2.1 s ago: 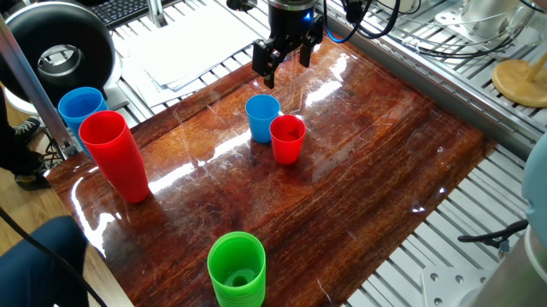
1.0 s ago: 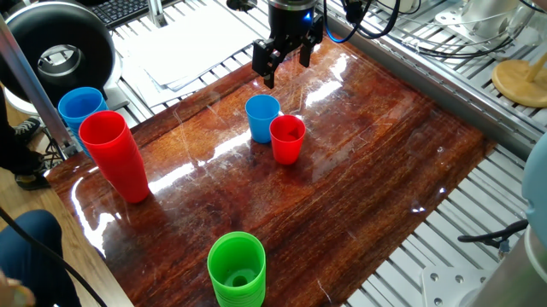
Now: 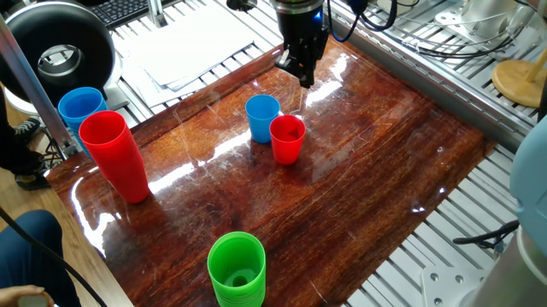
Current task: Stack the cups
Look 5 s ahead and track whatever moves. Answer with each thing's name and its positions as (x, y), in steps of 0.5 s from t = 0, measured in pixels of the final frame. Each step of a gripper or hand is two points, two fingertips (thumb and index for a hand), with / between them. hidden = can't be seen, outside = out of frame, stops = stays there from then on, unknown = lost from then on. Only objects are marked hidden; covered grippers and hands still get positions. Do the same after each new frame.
human hand: (42, 289)/(50, 301) (42, 289)/(50, 301) (43, 286)/(50, 300) (44, 285)/(50, 298) (35, 281)/(45, 295) (23, 276)/(39, 291) outside outside outside outside outside
gripper: (308, 84)/(308, 84) (300, 87)/(303, 84) (298, 86)/(299, 86) (296, 85)/(296, 84) (293, 82)/(293, 81) (289, 74)/(289, 74) (286, 76)/(287, 75) (275, 81)/(280, 75) (279, 91)/(284, 84) (285, 102)/(290, 95) (288, 113)/(292, 105)

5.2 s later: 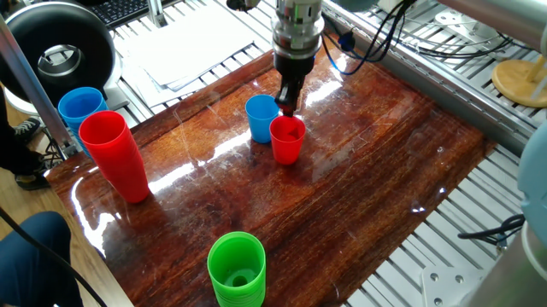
small red plastic cup: (287, 139) (287, 138) (288, 138) (287, 132) (283, 117) (276, 100) (264, 85) (258, 81) (259, 85) (261, 89) (264, 93)
gripper: (287, 116)/(291, 108) (288, 118)/(289, 116) (291, 118)/(291, 118) (292, 113)/(292, 112) (288, 92)/(288, 92) (282, 75)/(282, 75) (266, 61)/(266, 61) (258, 57)/(258, 56) (259, 61)/(259, 60) (263, 68)/(263, 68) (264, 74)/(265, 73)

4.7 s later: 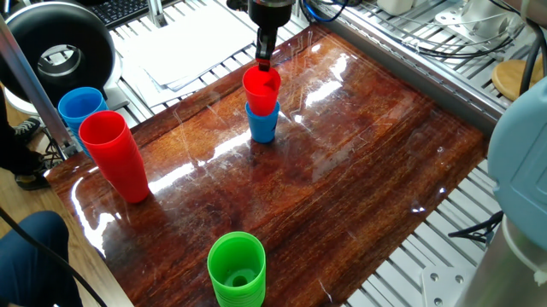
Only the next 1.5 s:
small red plastic cup: (262, 90) (265, 95) (264, 113) (264, 113)
gripper: (263, 69)/(264, 69) (265, 76)/(266, 73) (268, 80)/(269, 73) (270, 76)/(270, 75)

